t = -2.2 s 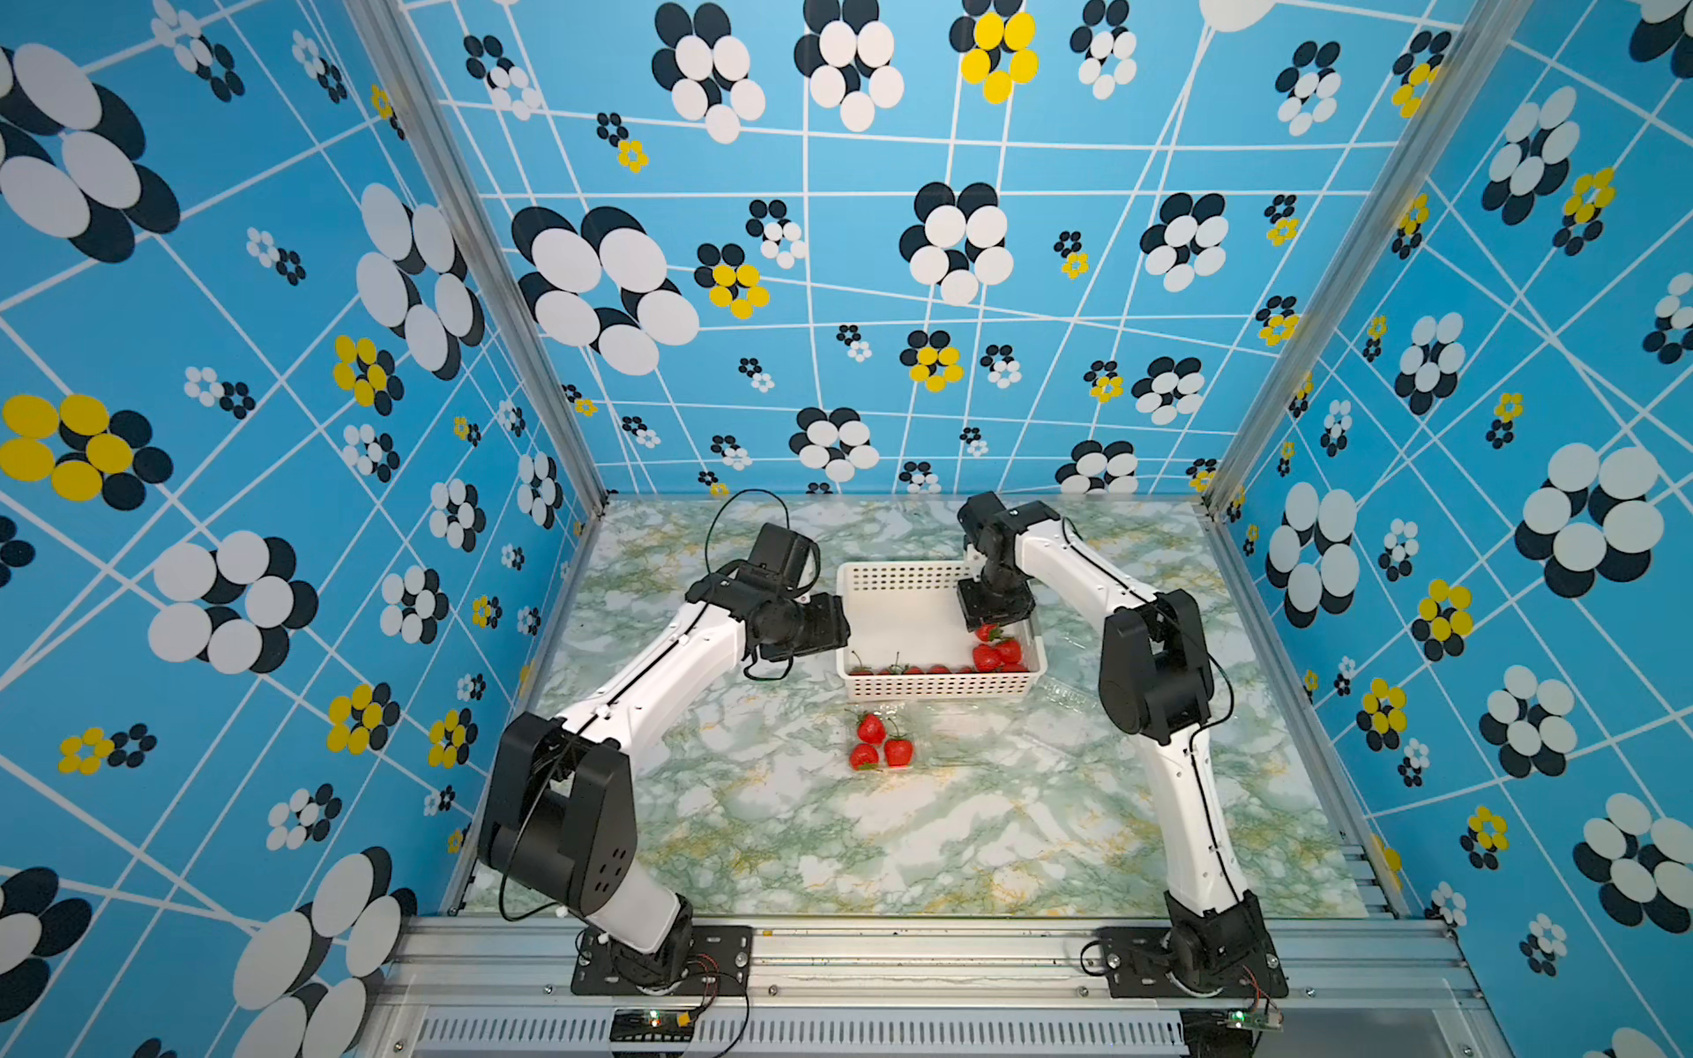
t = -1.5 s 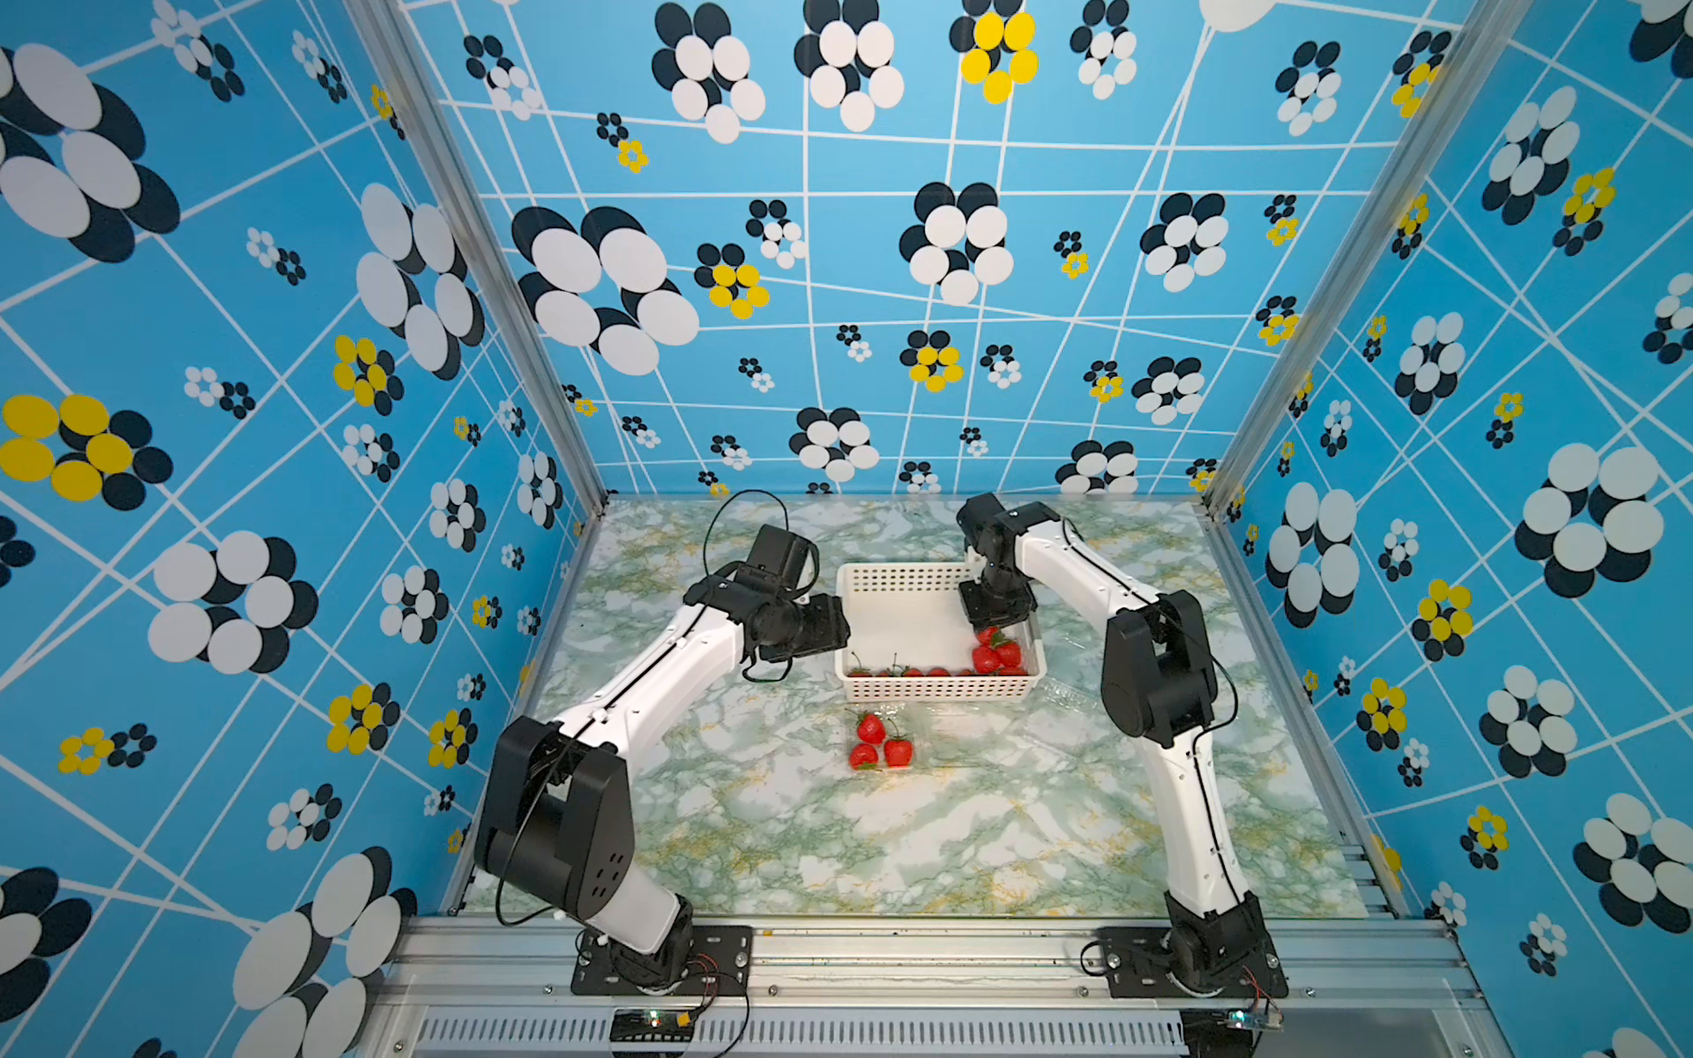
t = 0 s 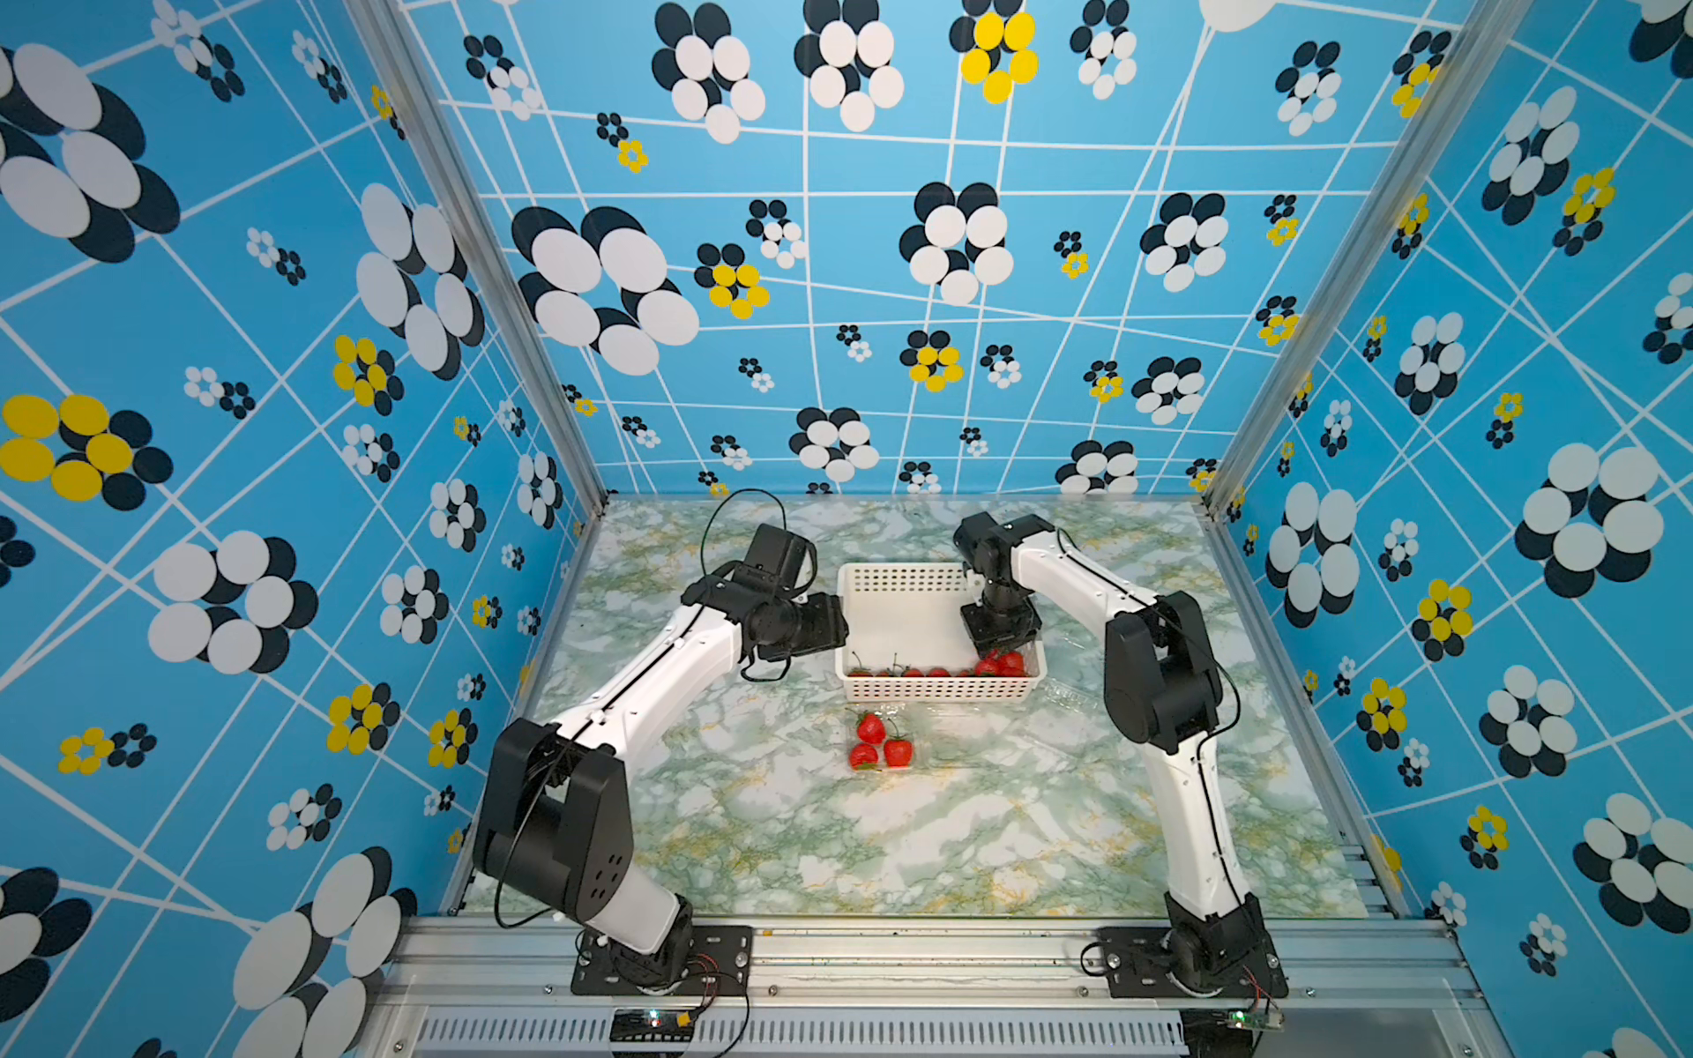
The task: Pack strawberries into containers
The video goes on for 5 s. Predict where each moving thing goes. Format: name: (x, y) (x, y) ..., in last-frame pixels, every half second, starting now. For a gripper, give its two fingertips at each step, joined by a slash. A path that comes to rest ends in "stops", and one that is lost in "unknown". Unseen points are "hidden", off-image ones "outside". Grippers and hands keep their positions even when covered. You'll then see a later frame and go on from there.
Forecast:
robot's left gripper: (807, 640)/(846, 631) (806, 640)/(846, 630) (804, 641)/(844, 632) (804, 642)/(844, 632) (804, 642)/(844, 632) (804, 642)/(844, 632) (802, 641)/(842, 631) (801, 642)/(840, 632) (798, 644)/(837, 634) (780, 673)/(821, 661) (782, 715)/(822, 703)
robot's right gripper: (982, 655)/(1008, 649) (980, 653)/(1001, 647) (972, 639)/(1000, 631) (969, 612)/(997, 603) (968, 602)/(994, 591) (967, 606)/(991, 595) (964, 605)/(988, 595) (962, 603)/(982, 595) (969, 598)/(991, 591) (922, 669)/(944, 657) (904, 720)/(925, 705)

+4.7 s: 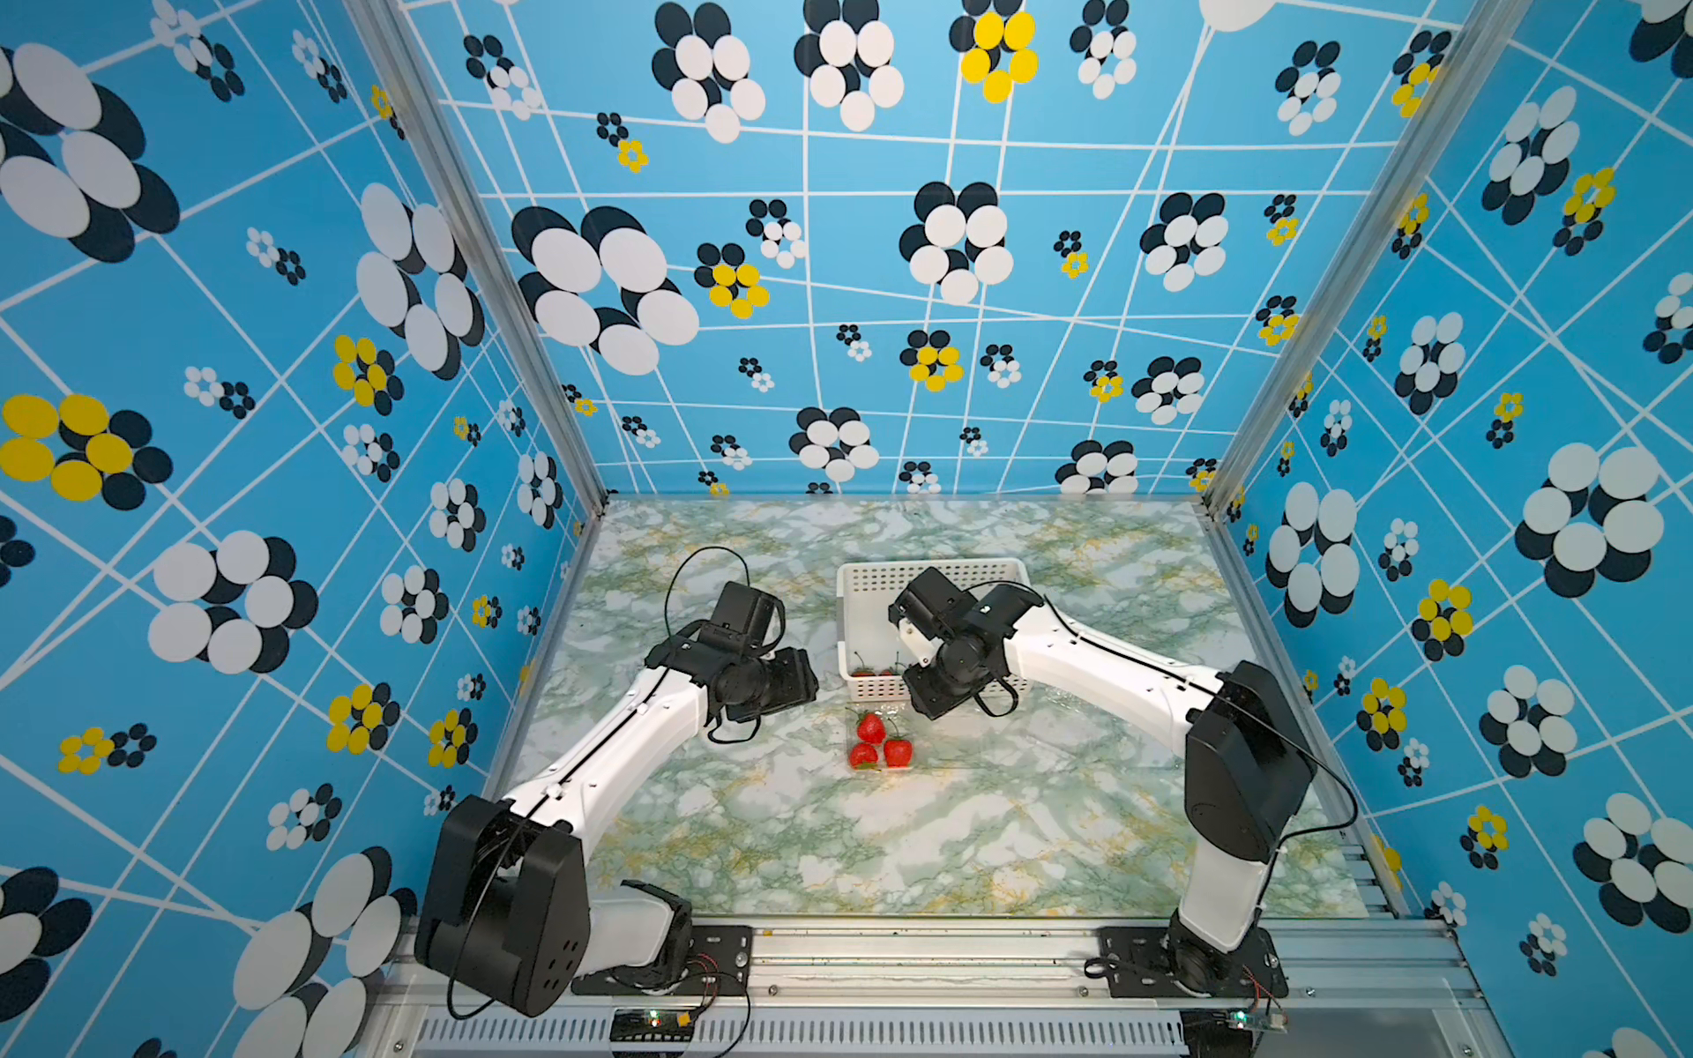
robot's left gripper: (776, 698)/(817, 685) (787, 711)/(826, 698) (790, 718)/(828, 706) (792, 718)/(831, 706) (793, 722)/(831, 709) (793, 721)/(832, 708) (792, 730)/(830, 718) (801, 738)/(839, 728) (815, 729)/(852, 720) stops
robot's right gripper: (917, 706)/(938, 693) (899, 727)/(920, 712) (886, 718)/(906, 704) (884, 722)/(904, 707) (884, 722)/(904, 707) (881, 726)/(908, 707) (896, 729)/(923, 710) (924, 737)/(957, 725) (977, 756)/(1013, 757) stops

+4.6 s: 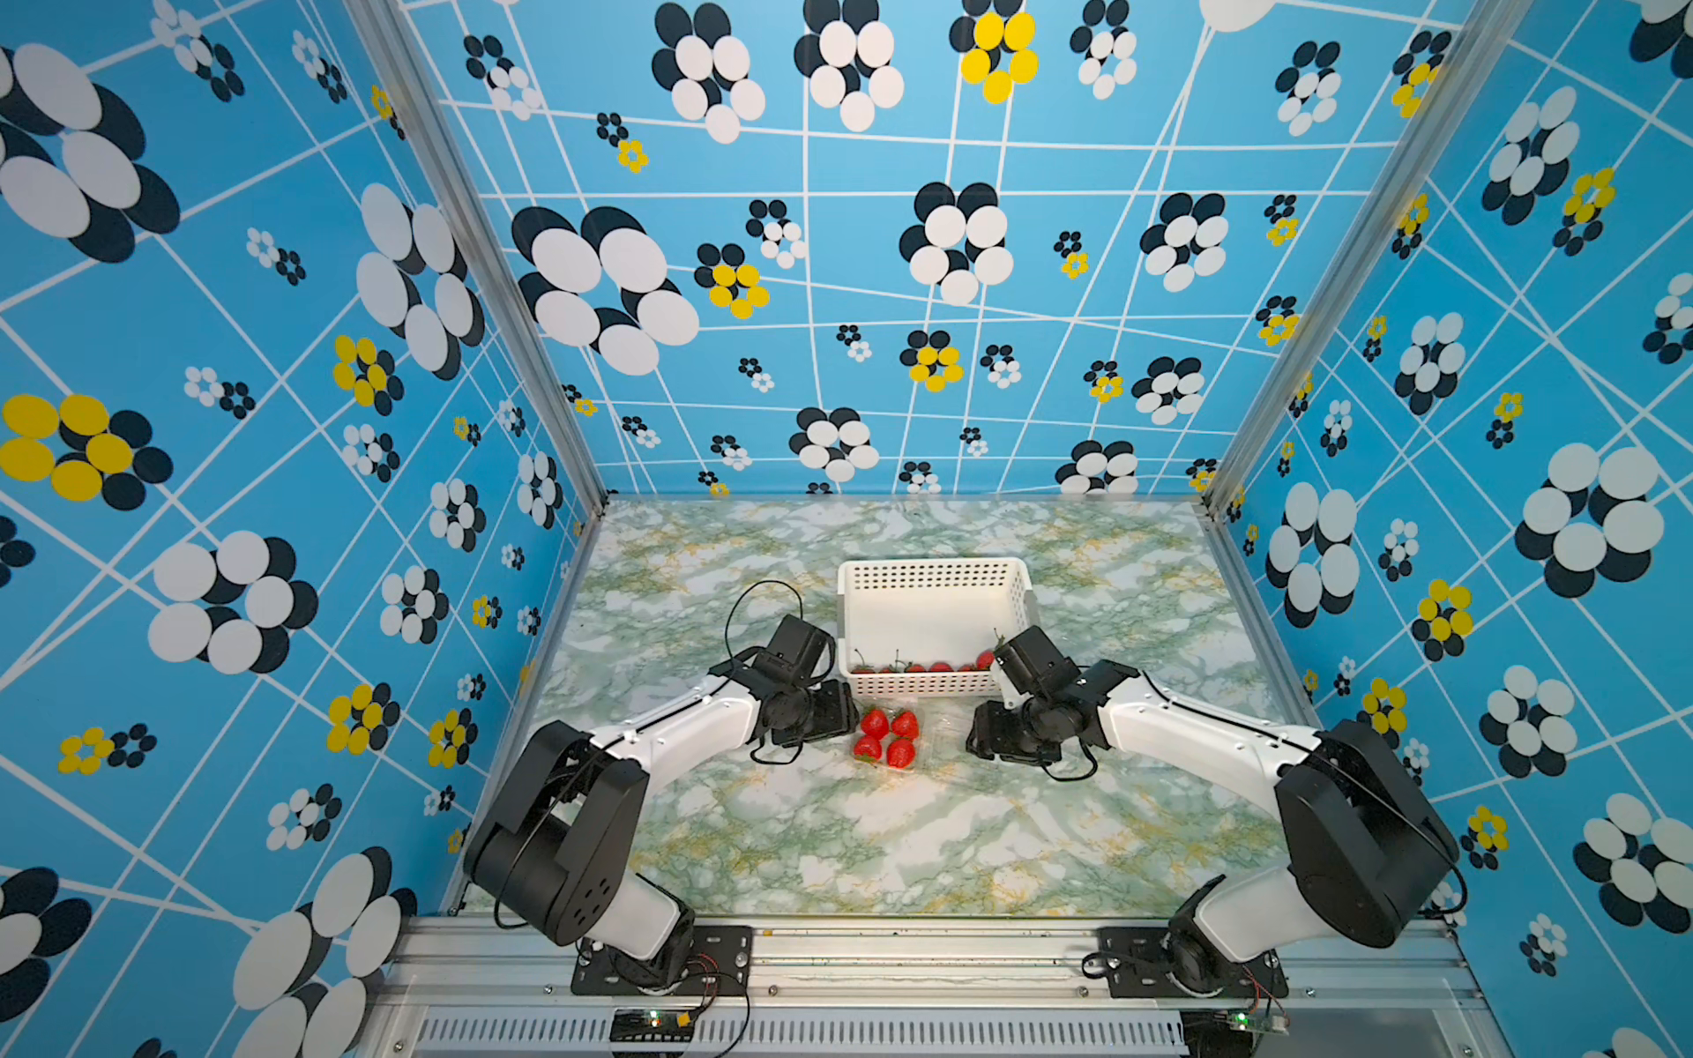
clear plastic clamshell container: (913, 738) (913, 738) (913, 738) (910, 738) (905, 738) (896, 736) (893, 734) (885, 732) (873, 730) stops
red strawberry: (905, 725) (905, 725) (905, 725) (902, 724) (894, 722) (883, 719) stops
robot's right gripper: (969, 747)/(1002, 752) (979, 759)/(1013, 765) (979, 756)/(1011, 763) (972, 756)/(1004, 763) (965, 750)/(993, 757) (957, 742)/(982, 748) (949, 729)/(972, 736) (931, 710)/(952, 717) (894, 703)/(914, 711) (871, 696)/(890, 703) (862, 703)/(880, 710)

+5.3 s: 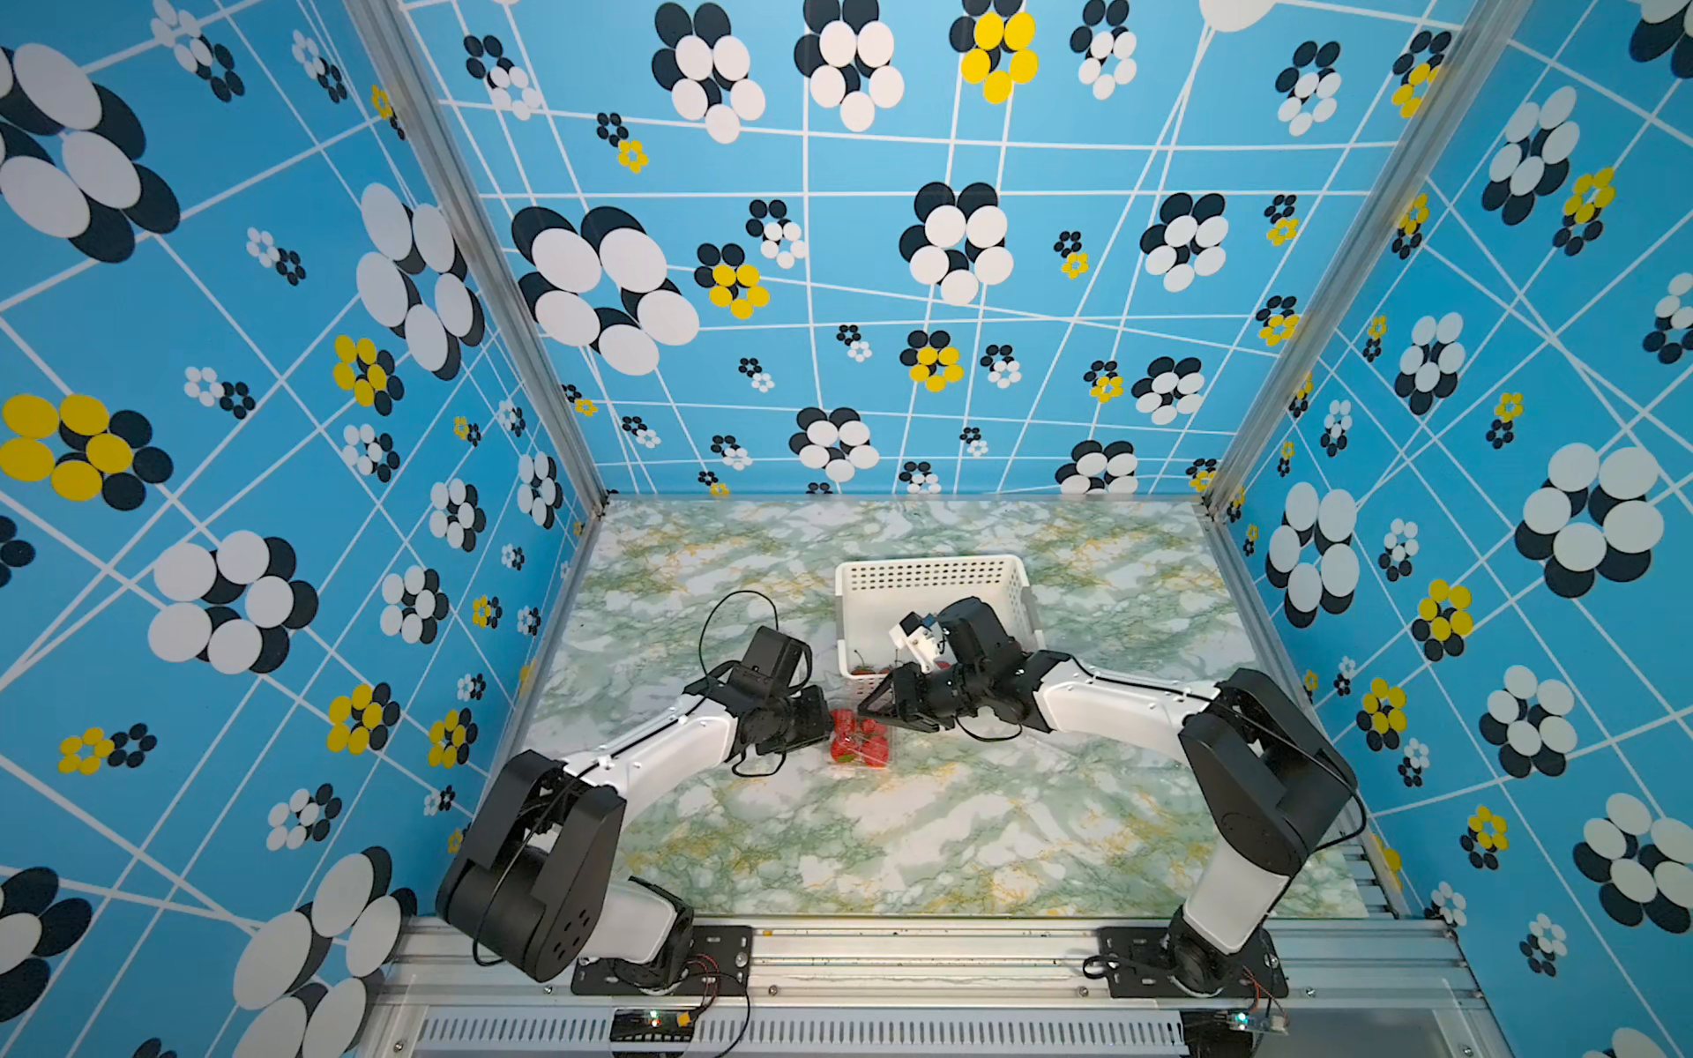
robot's right gripper: (859, 711)/(875, 718) (850, 709)/(865, 715) (840, 712)/(854, 717) (830, 718)/(843, 723) stops

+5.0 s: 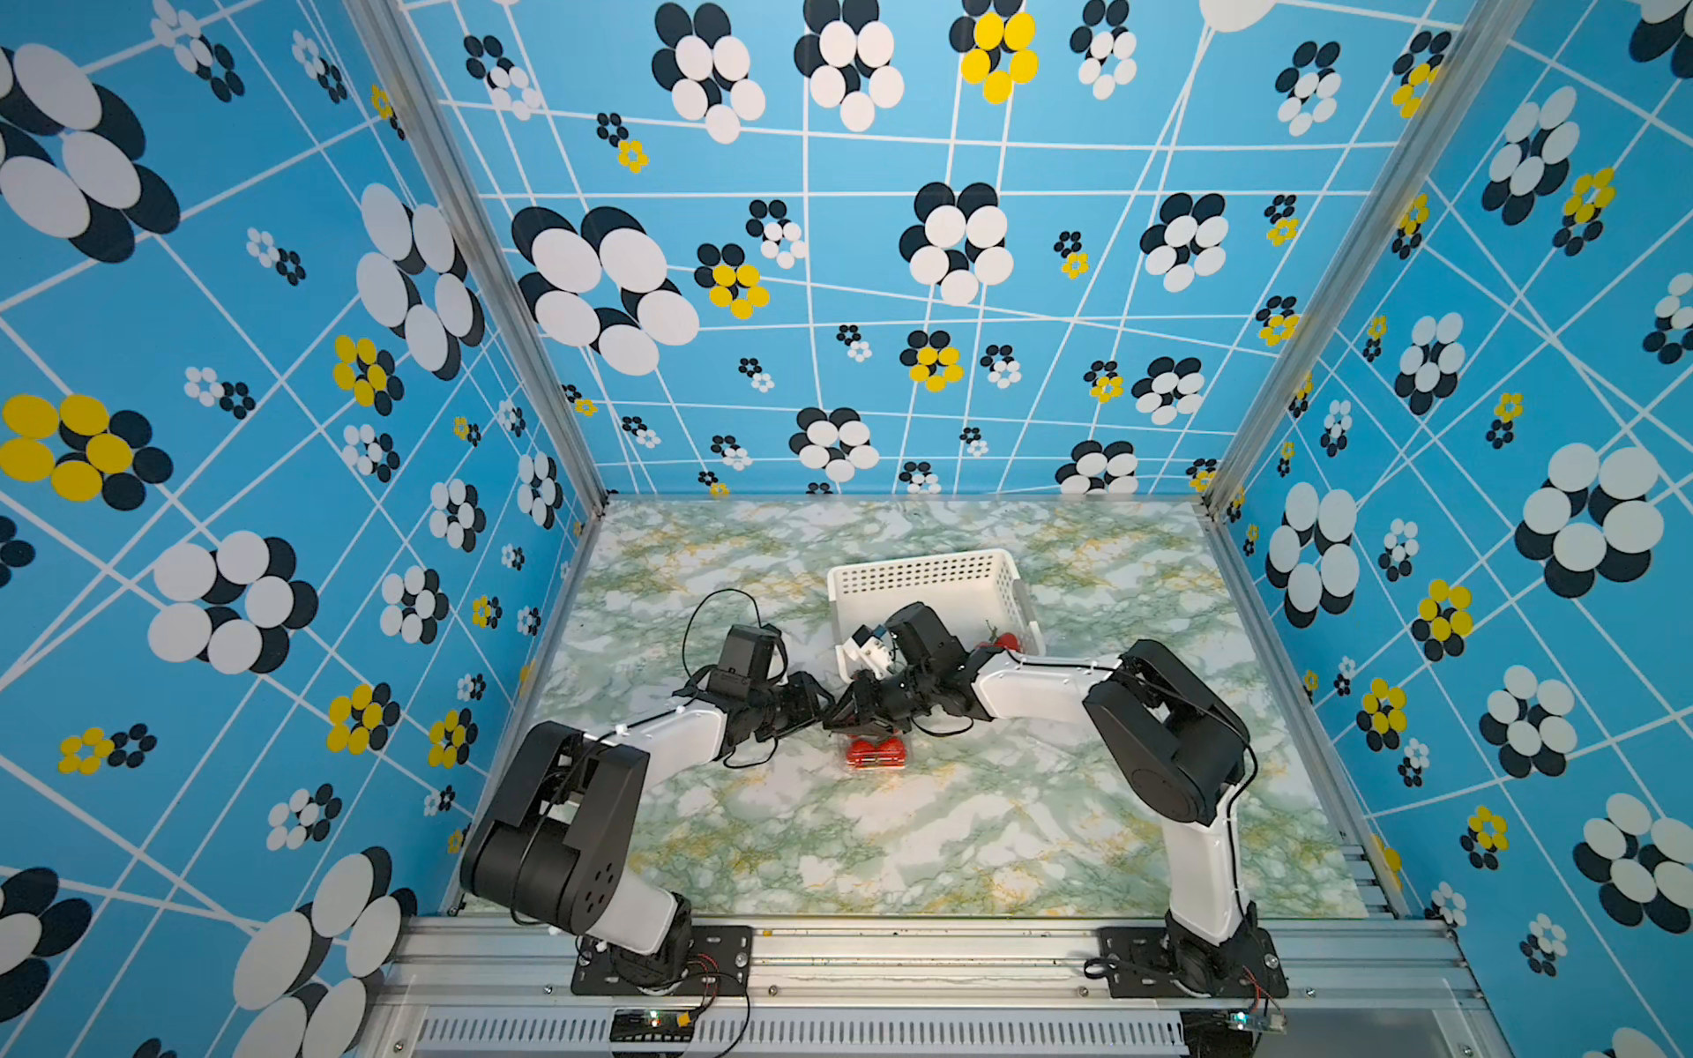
clear plastic clamshell container: (876, 743) (881, 746) (883, 748) (885, 749) (891, 746) (900, 744) (901, 745) (902, 746) (907, 746) stops
red strawberry: (860, 751) (865, 754) (868, 757) (871, 759) (881, 758) (894, 757) stops
red strawberry: (892, 751) (897, 751) (900, 753) (903, 754) (912, 751) (923, 746) stops
robot's left gripper: (815, 711)/(834, 702) (823, 713)/(842, 706) (831, 716)/(849, 709) (841, 714)/(852, 710) (846, 716)/(854, 713) (845, 719)/(854, 715) (840, 728)/(862, 720) (848, 727)/(869, 720) (858, 728)/(874, 722) (867, 724)/(873, 721) (849, 730)/(875, 721)
robot's right gripper: (824, 725)/(831, 728) (831, 731)/(837, 734) (835, 735)/(841, 737) (837, 737)/(841, 738) (844, 735)/(854, 738) (863, 735)/(874, 738) (863, 734)/(874, 737) (867, 736)/(877, 740) (870, 736)/(878, 739) (871, 735)/(879, 738) (881, 725)/(893, 730)

